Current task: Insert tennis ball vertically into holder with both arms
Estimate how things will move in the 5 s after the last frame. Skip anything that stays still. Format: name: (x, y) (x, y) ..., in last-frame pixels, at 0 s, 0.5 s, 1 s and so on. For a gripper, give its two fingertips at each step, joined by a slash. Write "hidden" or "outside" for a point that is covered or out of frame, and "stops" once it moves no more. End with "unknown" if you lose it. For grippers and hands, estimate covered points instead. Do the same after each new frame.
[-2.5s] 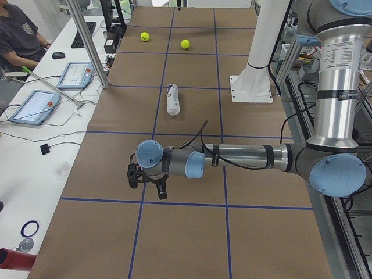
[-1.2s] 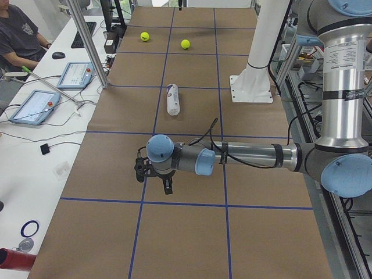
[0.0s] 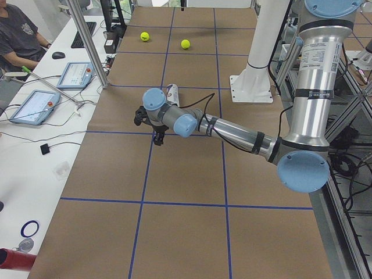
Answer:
robot's left gripper: (161, 137)/(167, 123) (164, 108)/(173, 100) (169, 91)/(178, 85) (167, 77)/(179, 72) (170, 80)/(183, 78) (170, 82)/(183, 84) (168, 83)/(181, 85) (167, 85)/(180, 86) (166, 87)/(179, 88) stops

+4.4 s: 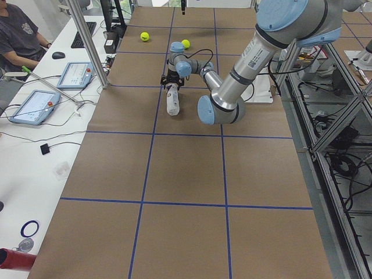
clear tennis ball can: (173, 99) (172, 99) (171, 99) (168, 97) (167, 86) (167, 75) (167, 66) (172, 65) (176, 65) stops
robot's left gripper: (165, 89)/(178, 90) (165, 90)/(177, 91) (164, 89)/(176, 90) (162, 86)/(172, 87) (156, 64)/(167, 65) (153, 47)/(164, 46) (159, 50)/(169, 46) (167, 55)/(176, 50) (168, 54)/(177, 49) stops
robot's right gripper: (184, 14)/(184, 9) (184, 14)/(184, 9) (184, 14)/(184, 9) (184, 14)/(184, 9) (184, 14)/(184, 9) (183, 16)/(183, 11) (185, 23)/(183, 18) (188, 34)/(187, 29) (187, 43)/(187, 37) (186, 46)/(186, 40) (186, 47)/(186, 42)

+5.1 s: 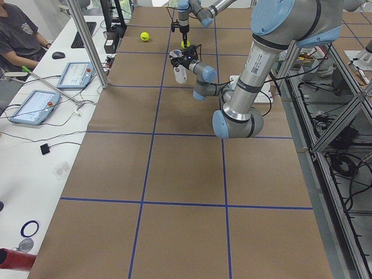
clear tennis ball can: (178, 67) (181, 68) (183, 69) (184, 70) (186, 71) (186, 71) stops
yellow tennis ball: (185, 44) (183, 44) (181, 44) (177, 43) (173, 42) (173, 42) (175, 43) (177, 46) (181, 50) (185, 53) (186, 56)
robot's left gripper: (170, 56)/(180, 51) (174, 58)/(183, 53) (175, 58)/(185, 53) (177, 59)/(187, 55) (179, 60)/(189, 56) (180, 61)/(189, 57) stops
robot's right gripper: (186, 47)/(186, 42) (184, 46)/(184, 42) (181, 46)/(181, 42) (176, 45)/(177, 42) (172, 44)/(174, 41) (170, 43)/(173, 41) (172, 44)/(175, 42) (176, 48)/(179, 46) (180, 53)/(184, 51) (183, 55)/(187, 53) (185, 56)/(189, 54)

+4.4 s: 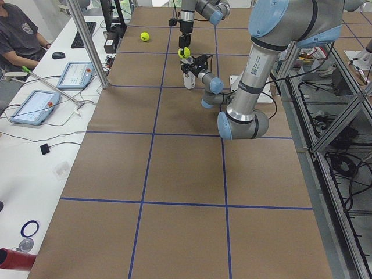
yellow tennis ball: (184, 53) (186, 56) (187, 59) (189, 69) (191, 83) stops
robot's right gripper: (183, 55)/(186, 53) (185, 56)/(188, 54) (186, 55)/(190, 52) (186, 53)/(190, 50) (182, 47)/(187, 45) (173, 38)/(178, 35) (159, 33)/(163, 27) (147, 34)/(150, 28) (145, 37)/(149, 30) (144, 38)/(147, 31) (143, 39)/(146, 32)

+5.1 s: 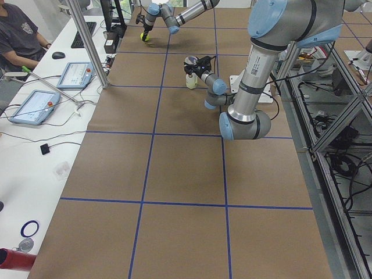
yellow tennis ball: (145, 37) (145, 32) (146, 28) (165, 34) (186, 41) (192, 47) (193, 49) (194, 51) (195, 53) stops
robot's right gripper: (144, 40)/(146, 33) (144, 40)/(146, 34) (143, 32)/(146, 27) (167, 38)/(171, 34) (185, 44)/(189, 42) (192, 49)/(196, 47) (195, 54)/(199, 51) stops

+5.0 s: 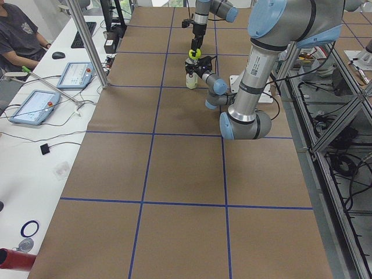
yellow tennis ball: (195, 54) (194, 63) (192, 72) (192, 76) stops
robot's left gripper: (186, 62)/(196, 58) (186, 62)/(196, 58) (186, 61)/(197, 57) (186, 59)/(198, 54) (183, 64)/(196, 59) (161, 88)/(173, 81) (143, 108)/(152, 100) (129, 130)/(137, 121) (130, 146)/(137, 132) (145, 174)/(150, 157) (154, 191)/(159, 172)
robot's right gripper: (194, 57)/(197, 54) (193, 56)/(197, 52) (187, 48)/(192, 44) (180, 40)/(186, 36) (177, 37)/(181, 32) (172, 32)/(174, 26) (168, 25)/(170, 19) (166, 20)/(167, 14) (167, 13)/(168, 7) (173, 7)/(174, 2) (179, 6)/(179, 1)

